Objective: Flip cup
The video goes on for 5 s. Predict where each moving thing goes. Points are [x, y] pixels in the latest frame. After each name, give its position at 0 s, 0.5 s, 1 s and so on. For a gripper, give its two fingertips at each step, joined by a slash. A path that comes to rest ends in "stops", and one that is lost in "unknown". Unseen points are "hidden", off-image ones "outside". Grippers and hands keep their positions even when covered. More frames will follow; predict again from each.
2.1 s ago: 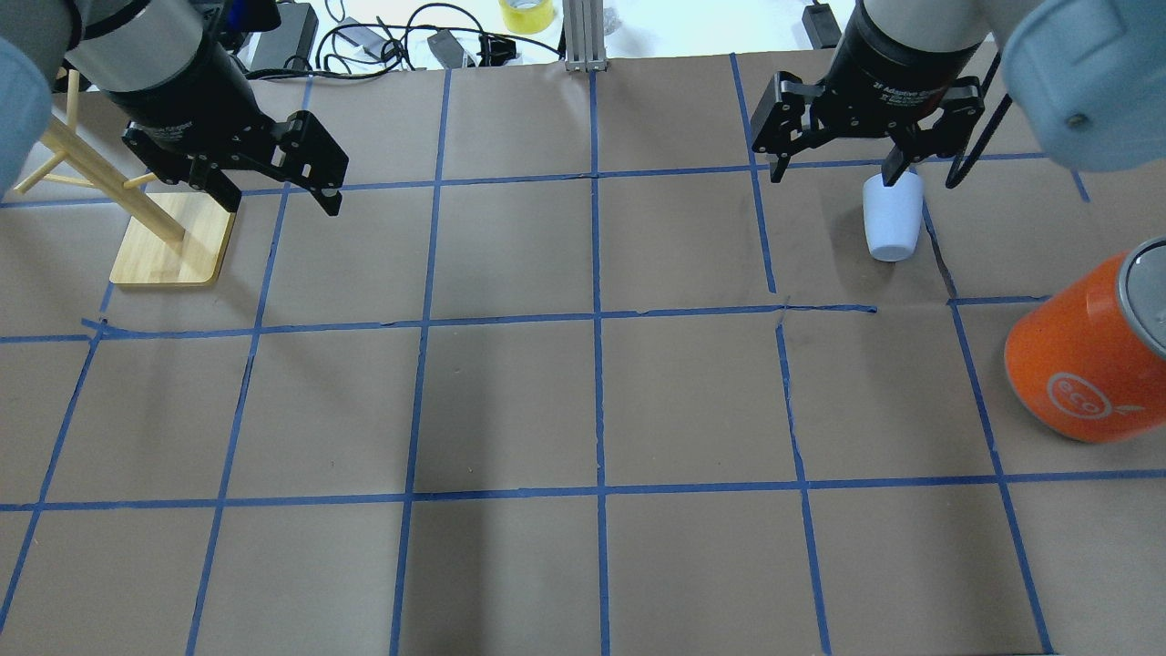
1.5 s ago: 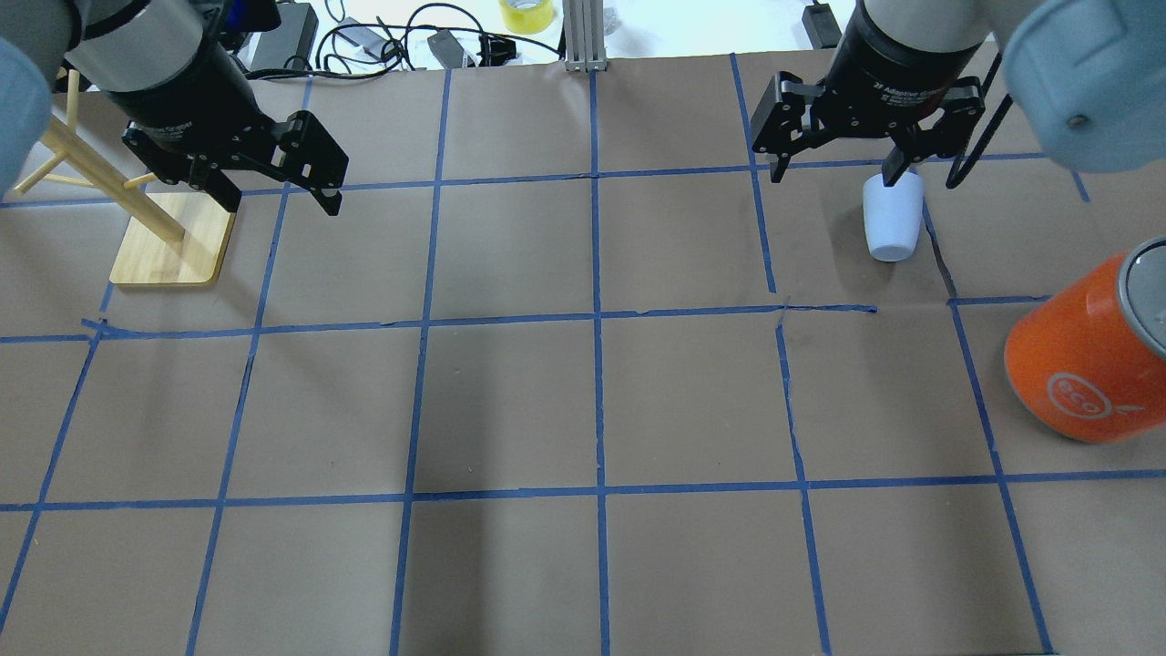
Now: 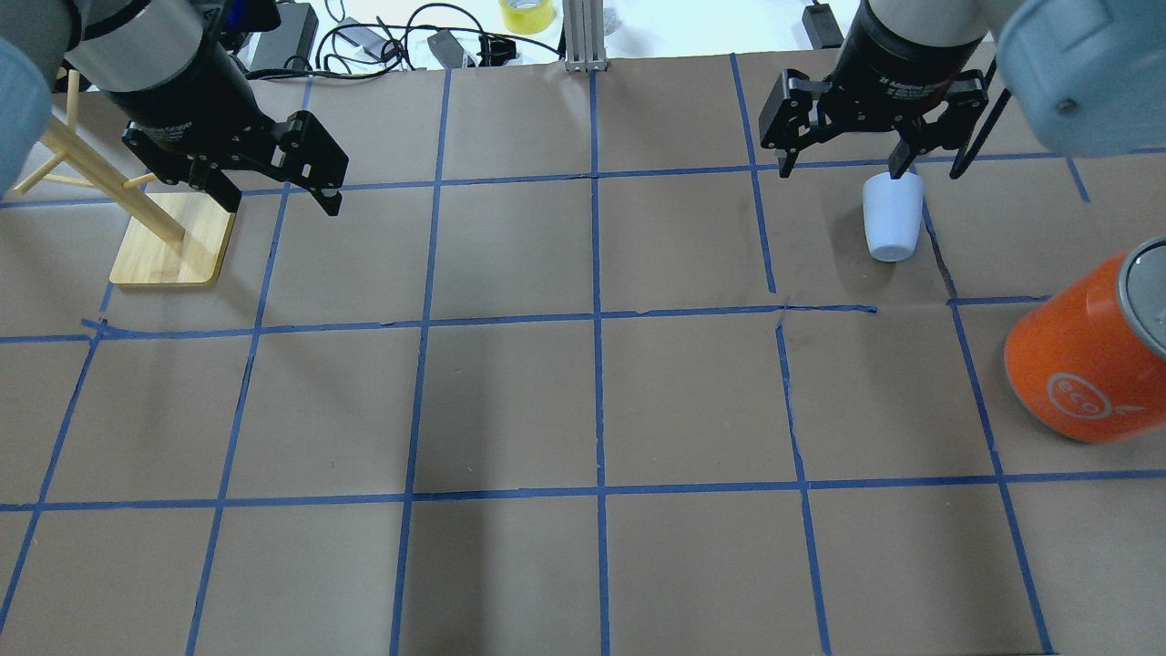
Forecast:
pale blue cup: [893, 217] [893, 217] [893, 217] [893, 217] [893, 217] [890, 214] [885, 208] [830, 199] [737, 188] [658, 199] [593, 239]
robot's right gripper: [789, 166]/[890, 169] [851, 104]/[938, 111] [880, 128]/[954, 138] [877, 173]/[945, 184] [869, 187]/[933, 198] [865, 201]/[923, 211] [866, 204]/[921, 211] [802, 189]/[853, 181] [713, 193]/[748, 159] [632, 213]/[643, 165] [573, 265]/[566, 217]

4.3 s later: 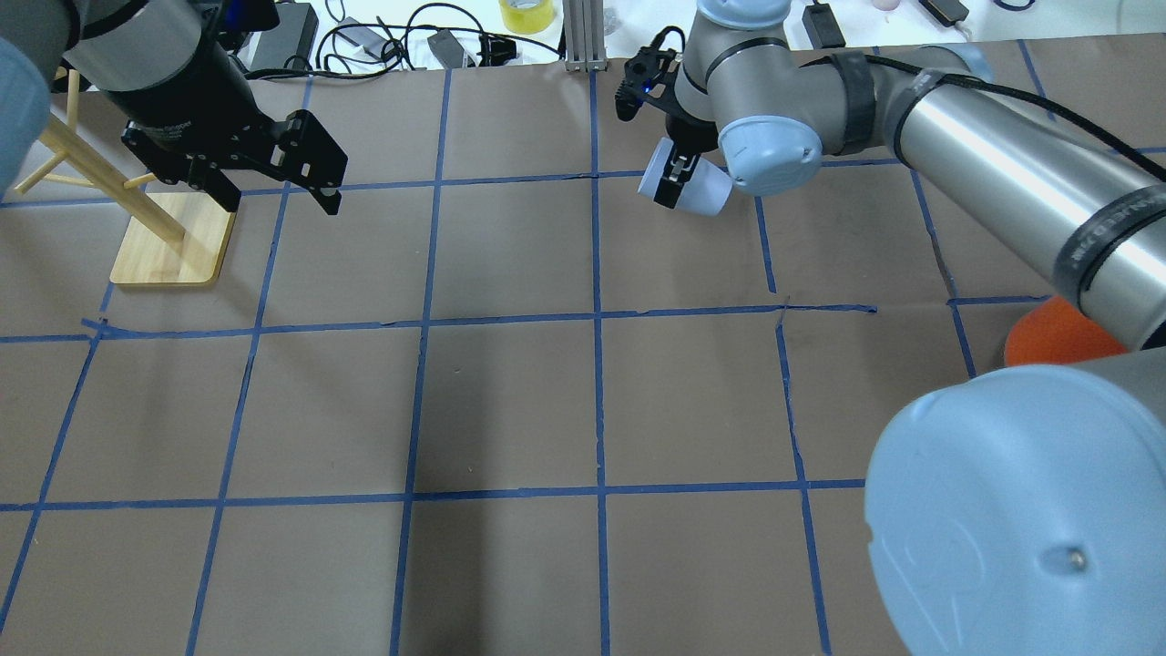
pale blue cup: [687, 180] [622, 221] [561, 260] [560, 279] [559, 290] stops
robot's left gripper: [242, 206]/[333, 207] [242, 205]/[333, 207] [242, 205]/[333, 207] [242, 206]/[333, 207] [242, 205]/[333, 206] [241, 199]/[332, 200] [251, 191]/[342, 187] [355, 192]/[427, 169] [448, 234]/[500, 194] [491, 256]/[533, 212] [504, 275]/[542, 236]
robot's right gripper: [670, 198]/[692, 154] [596, 243]/[593, 194] [561, 283]/[552, 236] [566, 299]/[557, 252] [571, 303]/[563, 248] [617, 263]/[612, 203] [721, 226]/[728, 156] [762, 222]/[799, 153] [749, 196]/[829, 153] [748, 155]/[851, 156] [764, 148]/[868, 155]

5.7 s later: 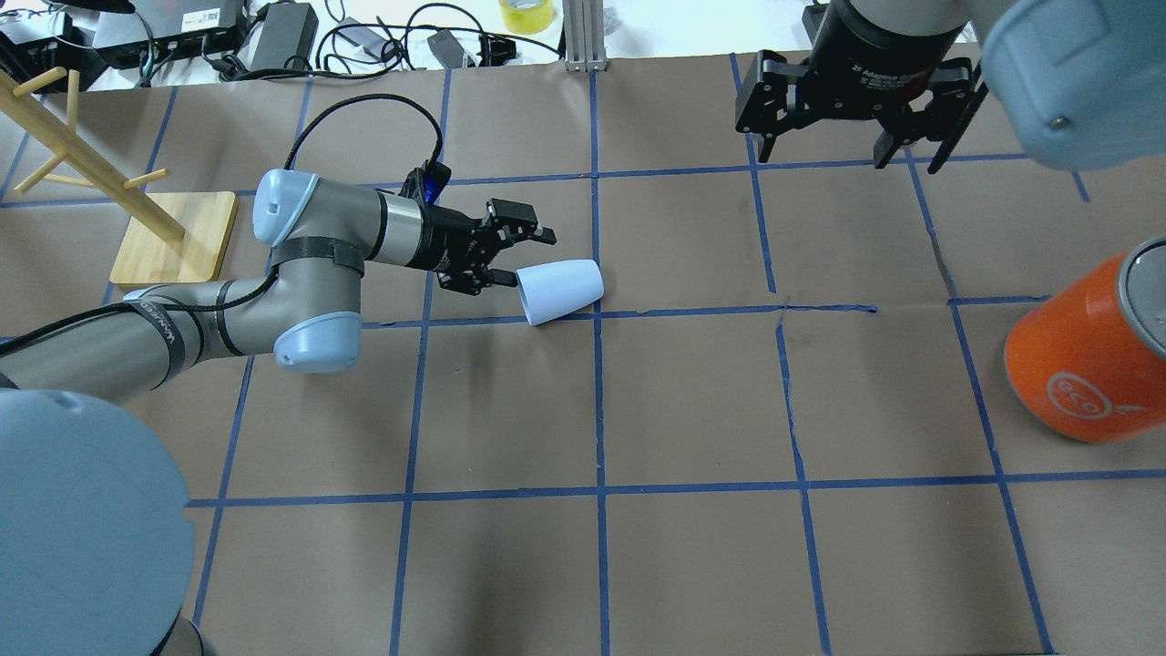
pale blue cup: [559, 290] [559, 290] [560, 289] [556, 276] [548, 245] [532, 207] [486, 200] [420, 219] [381, 202] [341, 185] [329, 182]
robot's left gripper: [518, 278]/[553, 238] [526, 288]/[558, 247] [539, 287]/[561, 255] [551, 261]/[555, 255] [549, 223]/[552, 218] [535, 183]/[538, 178] [502, 175]/[506, 171] [431, 206]/[436, 204] [353, 194]/[359, 194] [341, 168]/[346, 168] [348, 169]/[353, 170]

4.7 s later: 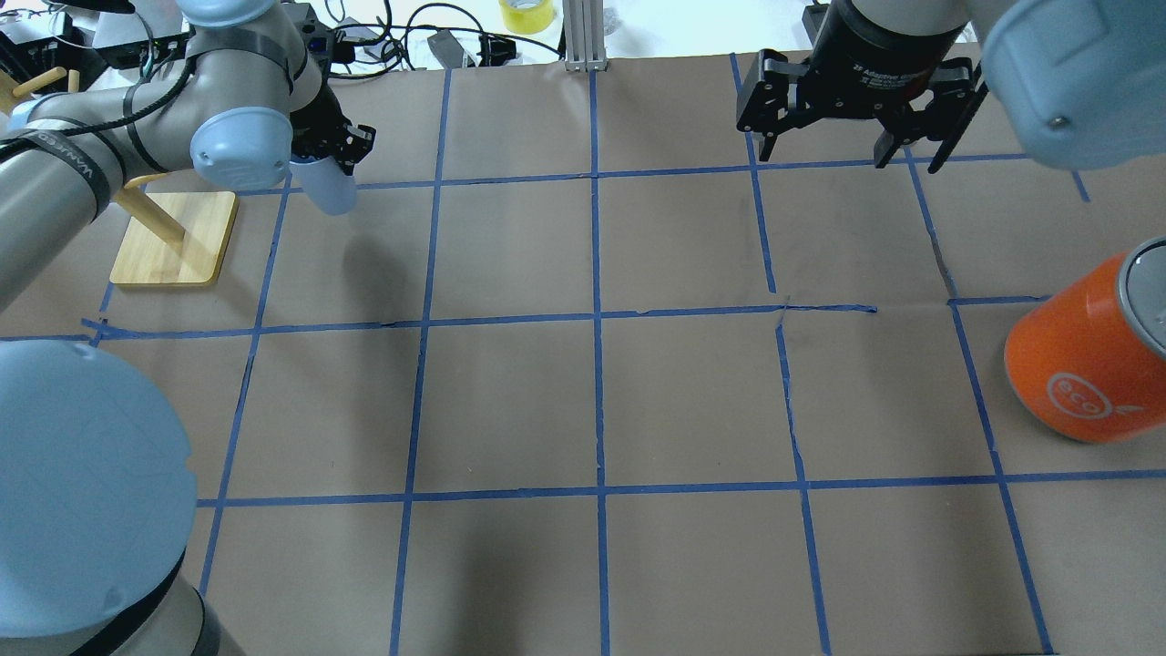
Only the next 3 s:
pale blue cup: [326, 179] [332, 187] [336, 195] stops
robot's left gripper: [344, 168]/[349, 169] [351, 174]/[356, 175] [354, 191]/[362, 191] [331, 185]/[380, 185] [319, 173]/[380, 174] [275, 188]/[359, 189] [257, 187]/[354, 187]

